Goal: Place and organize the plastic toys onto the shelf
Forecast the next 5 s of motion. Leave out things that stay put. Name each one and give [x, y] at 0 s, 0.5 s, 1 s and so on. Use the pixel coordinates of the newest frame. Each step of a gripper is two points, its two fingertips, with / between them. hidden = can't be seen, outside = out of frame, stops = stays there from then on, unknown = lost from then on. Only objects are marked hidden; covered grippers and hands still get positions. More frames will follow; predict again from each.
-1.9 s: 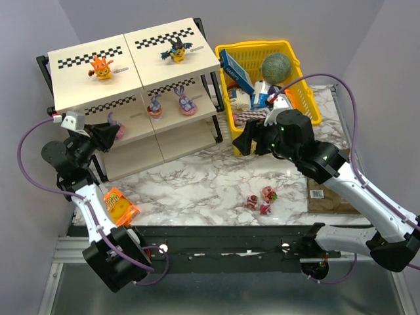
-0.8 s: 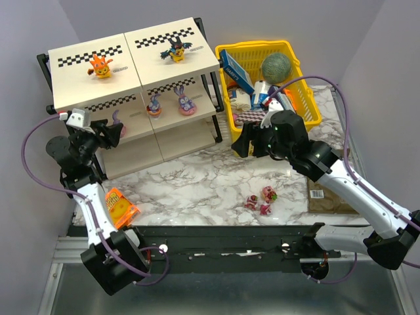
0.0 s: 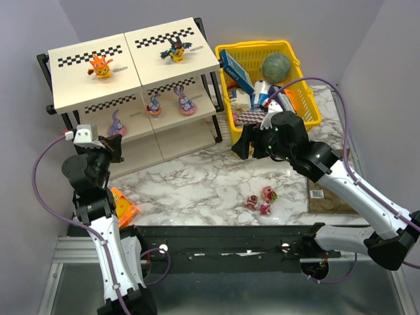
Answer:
robot's left gripper: [118, 133]/[118, 133] [119, 136]/[119, 136] [123, 134]/[123, 134] [117, 131]/[117, 131] [113, 131]/[113, 131] [109, 128]/[109, 128] [108, 126]/[108, 126] [103, 129]/[111, 125] [114, 144]/[134, 138] [144, 155]/[163, 154] [146, 153]/[166, 152]
robot's right gripper: [233, 147]/[251, 144] [234, 147]/[252, 143] [235, 146]/[253, 142] [237, 145]/[254, 141] [237, 144]/[255, 141] [237, 144]/[255, 141] [238, 144]/[256, 142] [237, 145]/[256, 142] [238, 151]/[259, 147] [248, 182]/[269, 185] [241, 193]/[260, 198]

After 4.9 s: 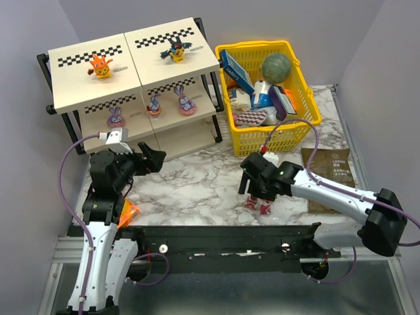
strawberry cake slice toy: [251, 202] [250, 203] [240, 200] [213, 195] [203, 193] hidden hidden hidden hidden hidden hidden
robot's left gripper: [145, 153]/[164, 152] [151, 152]/[170, 152] [151, 151]/[171, 151] [147, 152]/[167, 150] [147, 152]/[166, 149] [149, 162]/[167, 161] [150, 163]/[168, 164] stops
robot's right gripper: [241, 192]/[260, 196] [246, 197]/[258, 201] [236, 195]/[244, 195] [199, 191]/[206, 188] [191, 187]/[210, 178] [192, 202]/[209, 190] [192, 197]/[209, 188] [190, 191]/[202, 187] [176, 154]/[188, 150] [179, 148]/[190, 143] [173, 151]/[184, 147]

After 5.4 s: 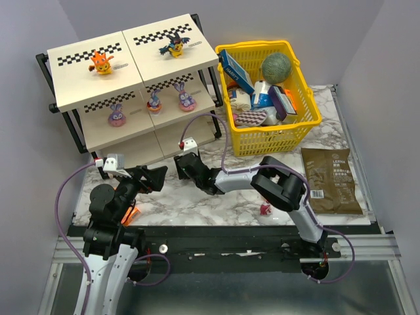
robot's right gripper: [179, 166]/[190, 162] [180, 168]/[198, 160] [179, 168]/[191, 161] [179, 163]/[188, 158] [182, 157]/[189, 155] [181, 143]/[189, 143] [184, 135]/[192, 135] [189, 133]/[196, 134] [190, 132]/[198, 133] [191, 131]/[198, 133] [186, 131]/[194, 133]

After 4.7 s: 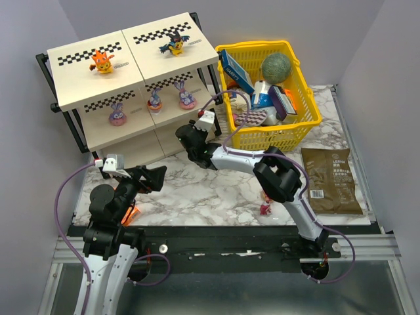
robot's left gripper: [146, 165]/[165, 166] [145, 165]/[165, 166] [145, 165]/[164, 166] [144, 165]/[164, 165] [144, 165]/[164, 165] [144, 165]/[164, 165] [144, 165]/[164, 165] [144, 165]/[164, 165] [148, 165]/[167, 166] [163, 164]/[178, 166] [222, 188]/[238, 199]
robot's right gripper: [188, 131]/[195, 133] [183, 131]/[193, 134] [181, 134]/[193, 136] [186, 134]/[191, 135] [185, 140]/[187, 140] [183, 139]/[185, 139] [188, 137]/[189, 138] [189, 142]/[193, 143] [194, 138]/[212, 141] [244, 159]/[262, 163] [258, 166]/[277, 173]

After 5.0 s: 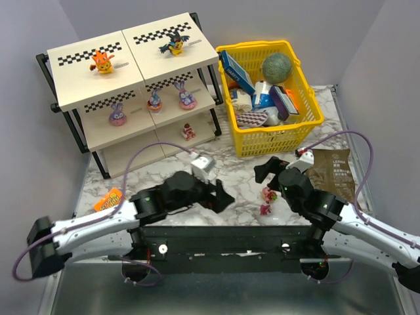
robot's left gripper: [218, 187]/[234, 197] [242, 196]/[261, 207] [255, 198]/[272, 207] [260, 201]/[267, 205] [225, 184]/[232, 189] [196, 153]/[202, 158] [183, 151]/[188, 157] [166, 146]/[171, 151] [164, 146]/[169, 151] [162, 143]/[167, 149] [163, 141]/[168, 147]
robot's right gripper: [257, 166]/[276, 172] [272, 169]/[291, 177] [276, 169]/[296, 177] [278, 168]/[297, 176] [278, 169]/[297, 177] [276, 168]/[295, 175] [274, 169]/[294, 176] [272, 168]/[292, 175] stops

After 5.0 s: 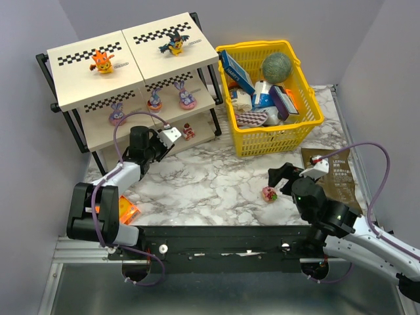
robot's left gripper: [163, 141]/[168, 147] [163, 142]/[168, 148] [163, 141]/[167, 147] [163, 141]/[167, 146] [162, 140]/[168, 146] [161, 139]/[168, 147] [160, 137]/[169, 148] [158, 136]/[170, 148] [157, 146]/[171, 157] [162, 148]/[177, 158] [174, 148]/[192, 160]

